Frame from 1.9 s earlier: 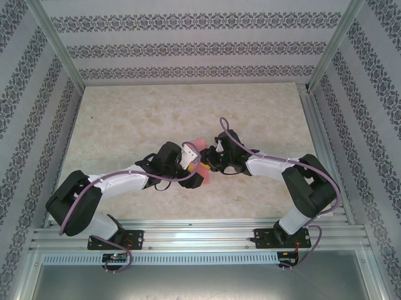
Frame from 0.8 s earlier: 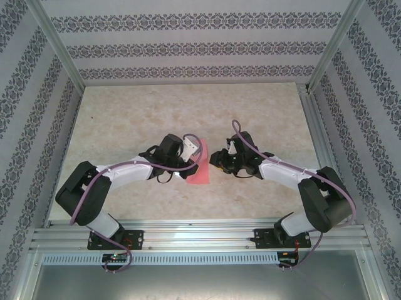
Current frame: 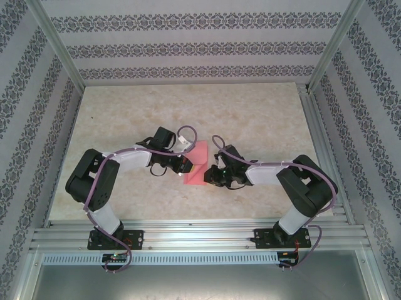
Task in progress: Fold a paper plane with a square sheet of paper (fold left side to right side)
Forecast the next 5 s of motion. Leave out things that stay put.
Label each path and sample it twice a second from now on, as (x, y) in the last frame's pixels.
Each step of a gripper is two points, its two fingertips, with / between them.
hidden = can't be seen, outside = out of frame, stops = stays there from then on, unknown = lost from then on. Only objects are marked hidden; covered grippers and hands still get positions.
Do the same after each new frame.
robot's right gripper: (204, 181)/(206, 182) (203, 180)/(205, 181) (203, 180)/(205, 181) (203, 180)/(205, 181) (203, 180)/(205, 181) (203, 180)/(205, 181) (202, 180)/(205, 181) (202, 180)/(205, 181) (202, 181)/(205, 181) (202, 175)/(207, 177) (211, 170)/(216, 173)

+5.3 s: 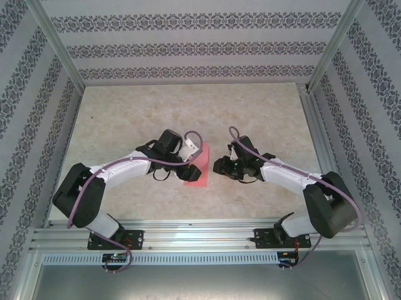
robot's left gripper: (194, 169)/(201, 175) (194, 172)/(201, 179) (200, 172)/(200, 172) (195, 169)/(195, 169) (192, 169)/(192, 170) stops
robot's right gripper: (214, 170)/(220, 173) (215, 169)/(222, 172) (216, 171)/(222, 173) (211, 174)/(216, 176) (203, 180)/(205, 181) (202, 181)/(204, 182) (203, 181)/(205, 182) (203, 182)/(205, 182) (202, 181)/(205, 182) (205, 169)/(207, 170) (195, 164)/(197, 165)

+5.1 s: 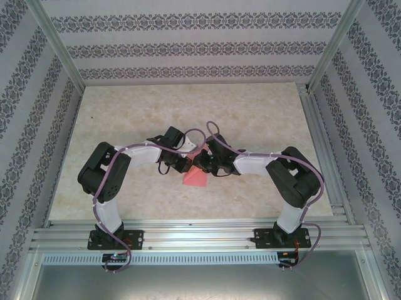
robot's left gripper: (190, 169)/(190, 169) (190, 168)/(190, 169) (190, 168)/(190, 168) (183, 148)/(186, 150) (189, 172)/(190, 172) (191, 179)/(191, 179) stops
robot's right gripper: (193, 165)/(195, 166) (194, 166)/(196, 167) (196, 171)/(197, 172) (196, 172)/(197, 172) (196, 171)/(197, 172) (196, 172)/(197, 172) (196, 172)/(197, 172) (199, 169)/(200, 169) (194, 174)/(194, 174) (192, 175)/(192, 175) (195, 174)/(195, 174)

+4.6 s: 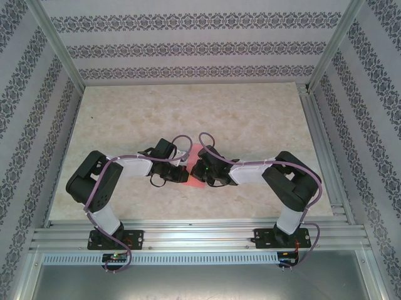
robot's left gripper: (188, 180)/(188, 180) (189, 181)/(189, 181) (190, 180)/(190, 180) (190, 180)/(190, 180) (188, 181)/(188, 181) (193, 178)/(194, 178) (195, 179)/(195, 179) (189, 184)/(189, 184) (177, 189)/(177, 189) (170, 179)/(177, 178) (181, 171)/(188, 169)
robot's right gripper: (192, 175)/(192, 175) (196, 174)/(196, 174) (211, 164)/(211, 164) (202, 164)/(203, 165) (200, 169)/(200, 169) (200, 169)/(200, 169) (200, 169)/(200, 169) (199, 171)/(199, 171) (199, 171)/(199, 171) (200, 161)/(206, 163) (216, 166)/(225, 168)

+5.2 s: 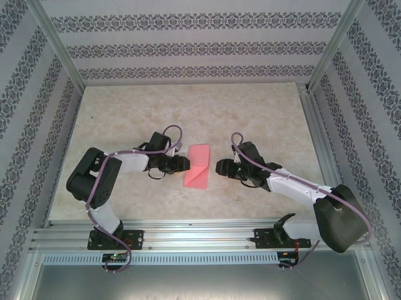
pink folded paper: (197, 166) (201, 167) (200, 166) (200, 167) (200, 167) (203, 166) (204, 166) (198, 151) (200, 156) (200, 165) (199, 166)
robot's left gripper: (184, 170)/(190, 168) (190, 167)/(190, 167) (187, 165)/(193, 163) (185, 165)/(194, 163) (182, 169)/(193, 166) (186, 172)/(195, 168) (197, 172)/(200, 171) (194, 157)/(194, 157) (193, 162)/(193, 162) (196, 170)/(203, 177) (169, 159)/(187, 161)
robot's right gripper: (217, 168)/(226, 170) (208, 166)/(215, 170) (207, 165)/(213, 169) (207, 167)/(211, 170) (208, 166)/(208, 166) (211, 168)/(211, 168) (211, 168)/(212, 169) (227, 156)/(235, 160) (266, 162)/(277, 168) (269, 164)/(280, 170) (243, 162)/(251, 168)

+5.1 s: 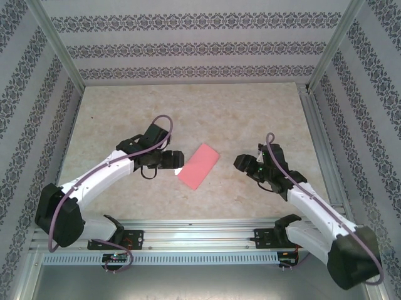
robot's left gripper: (164, 163)/(181, 163) (171, 174)/(184, 168) (180, 174)/(187, 171) (184, 172)/(186, 171) (183, 169)/(184, 169) (184, 170)/(184, 170) (181, 171)/(185, 168) (180, 158)/(185, 154) (203, 149)/(205, 147) (205, 151)/(206, 150) (200, 140)/(207, 137)
robot's right gripper: (236, 162)/(245, 168) (211, 154)/(220, 161) (207, 152)/(216, 158) (205, 151)/(215, 155) (184, 179)/(197, 173) (182, 189)/(194, 177) (184, 182)/(190, 175) (185, 176)/(188, 173) (194, 184)/(197, 181) (188, 185)/(198, 175) (207, 165)/(219, 159)

